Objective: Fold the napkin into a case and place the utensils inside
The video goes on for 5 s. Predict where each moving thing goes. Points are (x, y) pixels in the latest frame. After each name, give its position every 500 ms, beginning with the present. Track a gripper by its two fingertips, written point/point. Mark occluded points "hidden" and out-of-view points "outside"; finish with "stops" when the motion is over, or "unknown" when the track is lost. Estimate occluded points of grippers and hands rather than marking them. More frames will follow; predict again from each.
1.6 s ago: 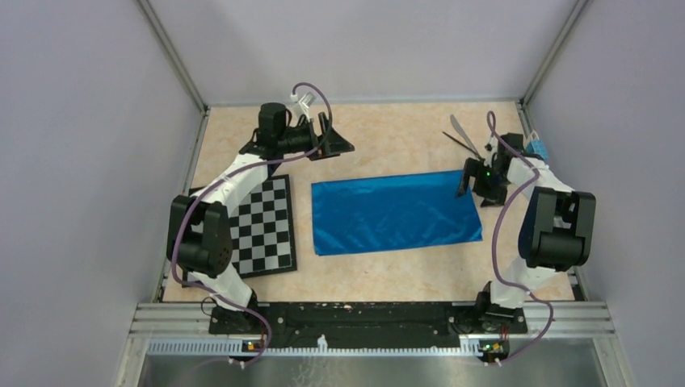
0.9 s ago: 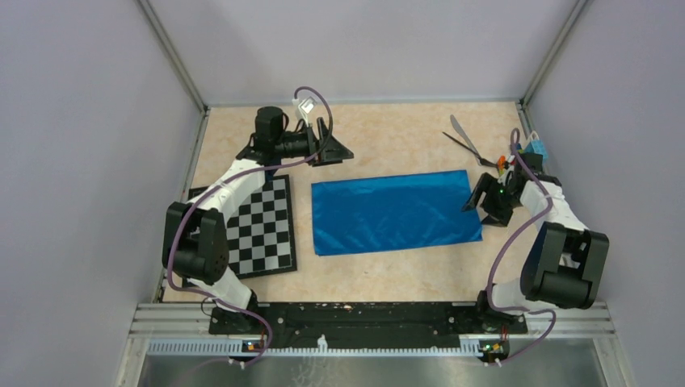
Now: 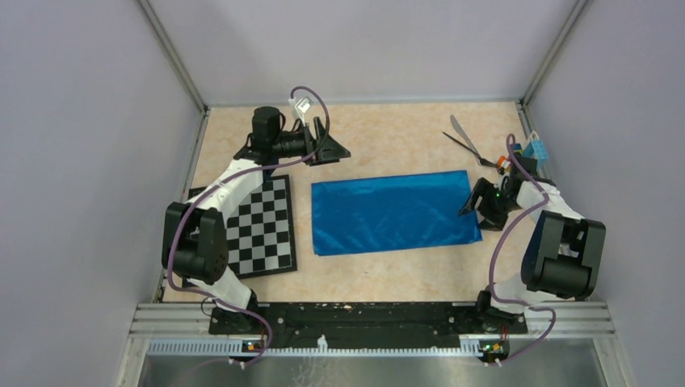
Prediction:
blue napkin: (395, 213) (395, 214) (395, 214) (395, 213) (395, 212) (396, 212) (396, 212) (396, 212) (399, 212) (405, 212) (411, 213)
robot's right gripper: (459, 215)/(476, 227) (473, 223)/(493, 234) (460, 180)/(471, 187) (460, 177)/(466, 181) (463, 175)/(464, 176) (463, 172)/(464, 172) (458, 173)/(481, 182) (454, 197)/(479, 199) (455, 204)/(476, 205) (459, 207)/(469, 207) (467, 204)/(467, 204)

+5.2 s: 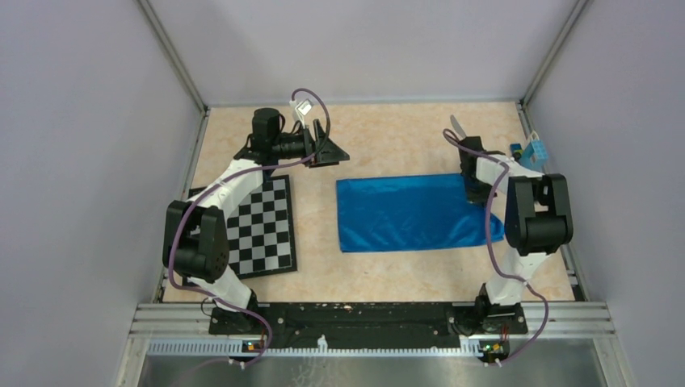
blue napkin: (414, 213) (408, 212) (388, 218) (378, 220) (370, 226) (368, 229) stops
robot's left gripper: (339, 161)/(348, 156) (332, 157)/(342, 152) (325, 154)/(335, 148) (322, 153)/(332, 146) (321, 153)/(331, 146) (318, 167)/(329, 158) (329, 216)/(329, 216) (326, 225)/(326, 225) (325, 225)/(326, 225) (306, 208)/(310, 206) (334, 229)/(345, 226)
robot's right gripper: (484, 206)/(484, 206) (454, 192)/(454, 192) (379, 209)/(379, 209) (366, 210)/(366, 210) (354, 216)/(355, 216) (356, 220)/(356, 220) (356, 227)/(356, 227) (351, 230)/(351, 230) (348, 231)/(349, 231) (335, 241)/(343, 241) (361, 240)/(376, 244)

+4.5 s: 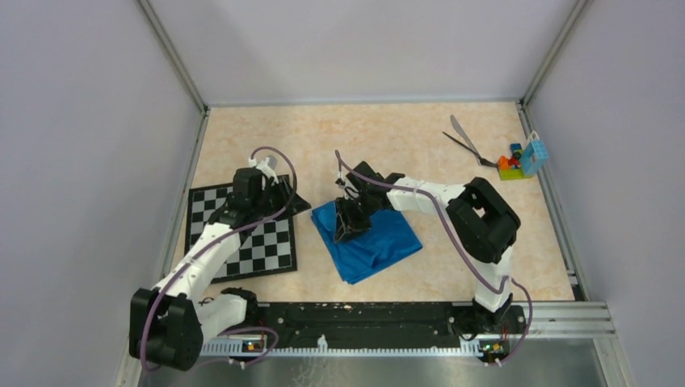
blue napkin: (367, 235) (368, 233) (368, 233) (368, 233) (368, 232) (374, 204) stops
robot's left gripper: (305, 208)/(310, 206) (335, 229)/(347, 226) (324, 227)/(339, 223) (317, 226)/(334, 222) (336, 223)/(351, 219) (333, 214)/(349, 211) (330, 216)/(344, 213) (331, 224)/(334, 223) (337, 226)/(337, 226) (339, 234)/(339, 234) (338, 240)/(338, 240)
robot's right gripper: (335, 242)/(343, 242) (363, 244)/(379, 247) (355, 257)/(368, 257) (356, 242)/(367, 242) (399, 244)/(400, 244) (401, 188)/(407, 189) (396, 238)/(405, 240) (409, 235)/(416, 238) (406, 234)/(411, 236) (408, 234)/(414, 236) (401, 233)/(406, 233)

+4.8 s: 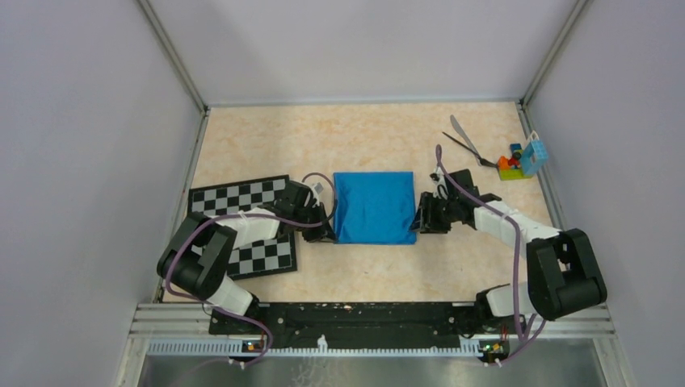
robot's left gripper: (338, 239)/(338, 239) (337, 240)/(340, 239) (343, 228)/(343, 228) (340, 240)/(340, 240) (341, 240)/(341, 240) (342, 240)/(342, 240) (342, 239)/(342, 239) (342, 240)/(342, 240) (341, 228)/(345, 227) (350, 203)/(350, 203) (345, 207)/(347, 207)
robot's right gripper: (410, 230)/(419, 231) (405, 236)/(408, 236) (369, 206)/(380, 210) (327, 211)/(336, 217) (320, 196)/(329, 201) (332, 212)/(339, 217) (322, 208)/(330, 213) (318, 168)/(326, 173) (356, 159)/(368, 164) (376, 167)/(384, 172) (383, 157)/(390, 163)

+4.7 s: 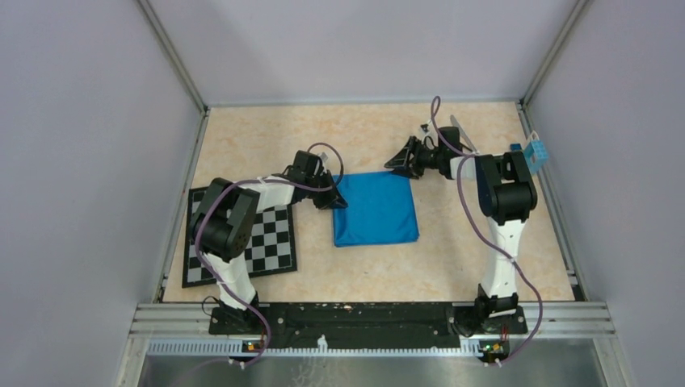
blue napkin: (374, 208) (382, 198) stops
robot's left gripper: (346, 205)/(346, 205) (343, 200)/(350, 198) (339, 227)/(347, 224) (343, 225)/(347, 223) (344, 224)/(346, 223) (343, 224)/(346, 223) (348, 231)/(349, 231) stops
robot's right gripper: (384, 167)/(391, 173) (387, 156)/(396, 162) (419, 203)/(427, 206) (423, 218)/(428, 220) (424, 220)/(426, 221) (423, 217)/(423, 217) (384, 199)/(384, 199) (348, 179)/(348, 179) (344, 175)/(344, 175) stops

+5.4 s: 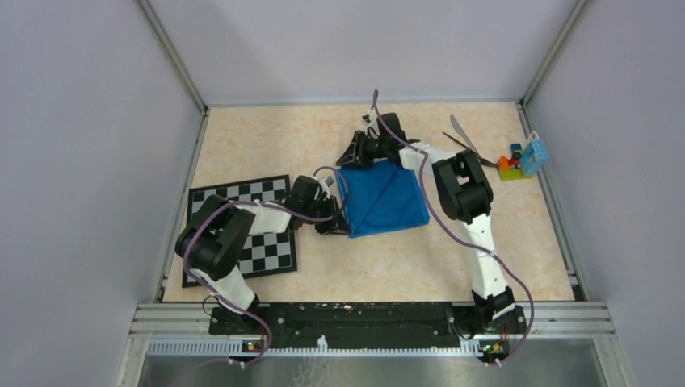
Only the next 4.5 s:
robot's left gripper: (349, 231)/(351, 230) (337, 231)/(344, 229) (371, 174)/(371, 174) (350, 172)/(350, 172) (349, 174)/(349, 174) (348, 176)/(348, 176) (347, 178)/(347, 178) (347, 178)/(347, 178) (347, 178)/(347, 178) (336, 173)/(343, 168)
robot's right gripper: (336, 165)/(340, 168) (362, 152)/(370, 157) (381, 155)/(389, 162) (382, 158)/(389, 164) (389, 152)/(396, 159) (381, 160)/(389, 166) (354, 207)/(359, 214) (349, 225)/(354, 231) (357, 235)/(363, 239) (353, 235)/(366, 224)

